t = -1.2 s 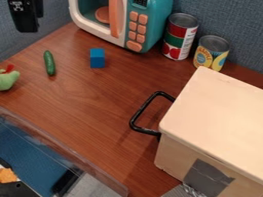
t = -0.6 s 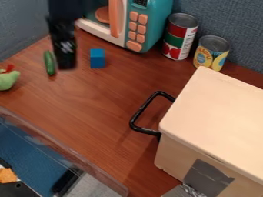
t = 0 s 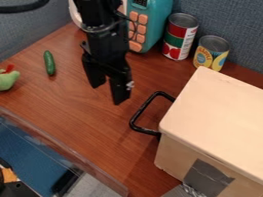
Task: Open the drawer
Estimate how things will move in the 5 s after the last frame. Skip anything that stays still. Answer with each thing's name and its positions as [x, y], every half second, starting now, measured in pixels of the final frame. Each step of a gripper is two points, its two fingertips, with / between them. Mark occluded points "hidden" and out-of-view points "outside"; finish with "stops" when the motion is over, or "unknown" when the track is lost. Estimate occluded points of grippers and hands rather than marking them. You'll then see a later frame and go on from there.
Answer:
wooden drawer with red front: [208, 136] [208, 136] [208, 136] [208, 136] [208, 136] [192, 129] [176, 122] [163, 117] [152, 112] [149, 111] [143, 109]
black robot gripper: [97, 87]/[120, 103] [111, 94]/[138, 108] [119, 103]/[148, 116] [126, 111]/[151, 123] [132, 118]/[151, 129] [120, 111]/[133, 119] [107, 104]/[115, 109] [96, 99]/[102, 103] [85, 94]/[92, 98] [82, 92]/[89, 96] [76, 89]/[82, 93]

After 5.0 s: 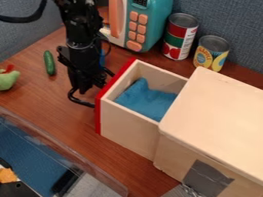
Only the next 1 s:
black robot gripper: [76, 89]/[82, 93] [70, 86]/[86, 100] [61, 64]/[81, 80]

